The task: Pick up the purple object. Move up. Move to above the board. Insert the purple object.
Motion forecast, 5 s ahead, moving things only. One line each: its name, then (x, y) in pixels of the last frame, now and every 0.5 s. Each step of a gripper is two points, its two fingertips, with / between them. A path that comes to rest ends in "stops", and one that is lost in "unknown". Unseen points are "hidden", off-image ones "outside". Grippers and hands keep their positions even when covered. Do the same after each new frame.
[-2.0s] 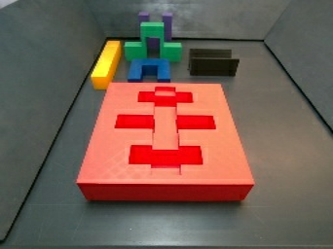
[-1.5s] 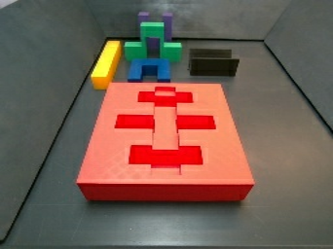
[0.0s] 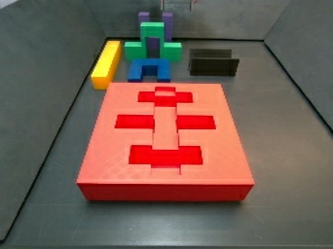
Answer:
purple U-shaped block: (155, 31) (155, 31) (155, 31) (155, 31) (155, 30) (157, 30) (158, 29) (159, 26) (159, 16) hidden hidden
gripper: (190, 9)/(163, 7) (183, 14)/(156, 12) (179, 23)/(152, 21) (179, 24)/(153, 22) (172, 24)/(160, 23) (175, 23)/(163, 22) (175, 23)/(164, 22) (177, 23)/(165, 22) outside outside outside

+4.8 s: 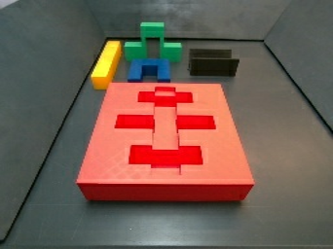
purple U-shaped block: hidden hidden hidden (129, 1) (130, 8) (142, 25) (162, 51) (176, 98) (171, 125) (172, 123) (172, 122)
gripper: outside outside outside outside outside outside (224, 24)/(182, 25) (226, 83)/(190, 85) (214, 114)/(182, 117) (212, 115)/(181, 118) (213, 110)/(183, 112)

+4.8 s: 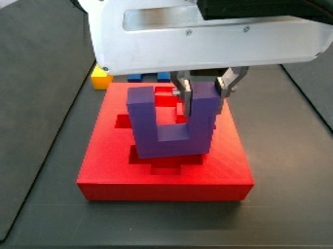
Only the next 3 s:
purple U-shaped block: (173, 121) (171, 124) (167, 127) (166, 128) (165, 129) (164, 140) (166, 147)
gripper: (215, 109)/(185, 111) (214, 110)/(183, 113) (209, 115)/(179, 117) (209, 116)/(179, 118) (209, 119)/(178, 119) (205, 131)/(176, 131) (205, 142)/(178, 142)

